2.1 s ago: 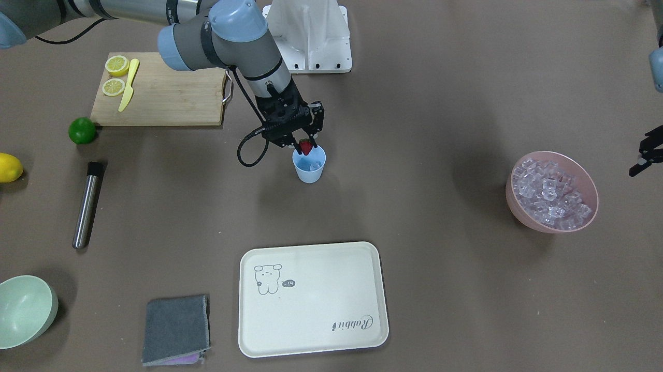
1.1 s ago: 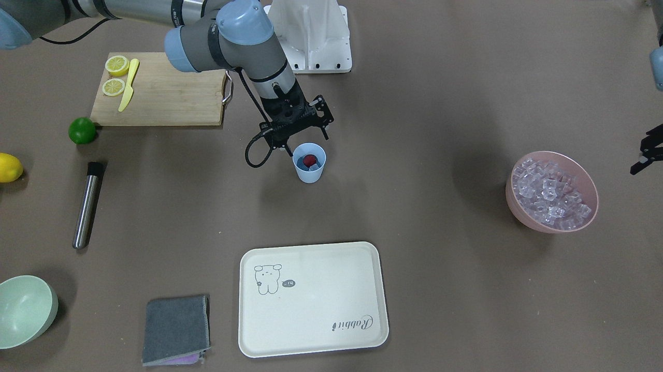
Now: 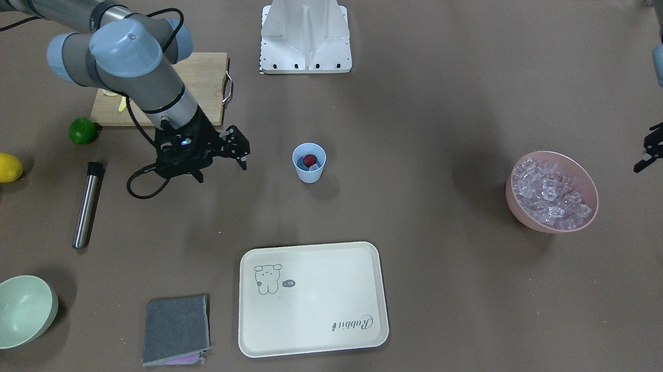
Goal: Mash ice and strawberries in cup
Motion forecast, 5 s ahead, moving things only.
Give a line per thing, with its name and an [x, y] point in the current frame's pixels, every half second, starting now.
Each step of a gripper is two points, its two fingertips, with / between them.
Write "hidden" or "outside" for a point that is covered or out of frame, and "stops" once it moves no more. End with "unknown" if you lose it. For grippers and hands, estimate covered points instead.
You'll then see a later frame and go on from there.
robot's left gripper: outside/[634, 171] outside/[634, 173] outside/[650, 171] outside outside outside outside outside stops
robot's right gripper: [225, 176]/[184, 186] [149, 199]/[103, 201] [96, 203]/[48, 204] [87, 213]/[42, 214] [85, 223]/[42, 223] [98, 225]/[56, 226] [105, 223]/[63, 224] [100, 223]/[59, 224] [98, 225]/[62, 226] [97, 226]/[65, 227] [97, 228]/[71, 227]

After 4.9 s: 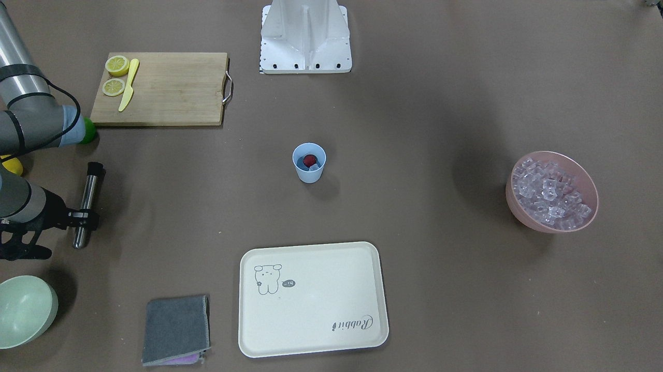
steel muddler with black tip: [88, 205] [89, 205] [84, 211] [82, 217] [86, 220] [91, 224] [132, 220] [180, 201] [223, 176] [265, 150] [284, 145]
robot's right gripper: [98, 227]/[69, 227] [96, 228]/[73, 228] [94, 231]/[82, 231] [66, 252]/[53, 252] [51, 268]/[36, 269] [70, 254]/[52, 257] [151, 234]/[132, 239] [233, 201]/[216, 207] [263, 167]/[246, 173] [277, 141]/[261, 146] [286, 128]/[271, 131]

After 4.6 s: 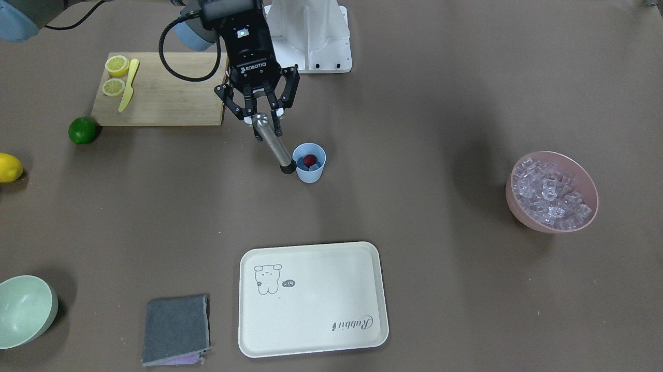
steel muddler with black tip: [275, 145] [287, 145] [299, 146] [309, 147] [311, 146] [311, 144] [311, 142] [310, 139] [308, 134] [306, 130] [306, 137]
robot's right gripper: [279, 137]/[263, 141] [289, 127]/[273, 131] [310, 132]/[295, 136] [317, 141]/[302, 144] [321, 136]/[307, 140] [318, 134]/[305, 137] [319, 134]/[306, 137] [319, 136]/[306, 139] [317, 131]/[303, 134] [314, 122]/[299, 126] [313, 134]/[300, 137]

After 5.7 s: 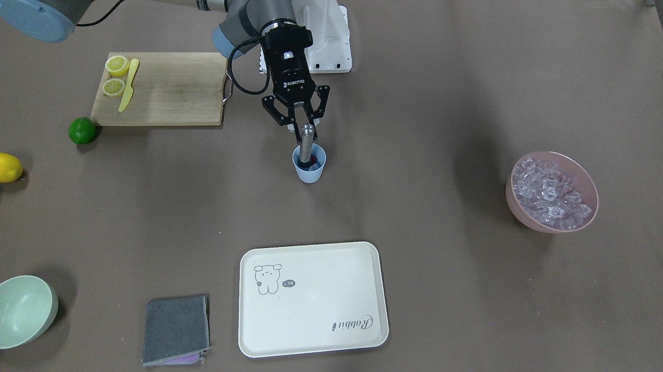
steel muddler with black tip: [306, 148] [311, 141] [298, 148] [272, 164] [213, 182] [151, 200] [96, 215] [95, 208] [95, 200] stops
robot's right gripper: [316, 141]/[303, 144] [318, 141]/[305, 144] [322, 125]/[309, 130] [286, 159]/[272, 165] [202, 214]/[188, 219] [130, 245]/[117, 248] [96, 238]/[84, 239] [109, 224]/[97, 224] [105, 218]/[92, 220] [102, 223]/[90, 224] [101, 225]/[87, 226]

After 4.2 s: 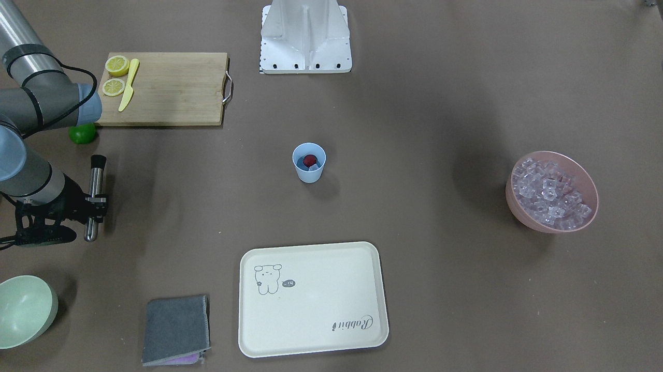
robot's right gripper: [103, 220]/[90, 221] [101, 224]/[89, 225] [107, 225]/[81, 227] [89, 232]/[45, 235] [9, 238]/outside outside outside outside outside outside outside

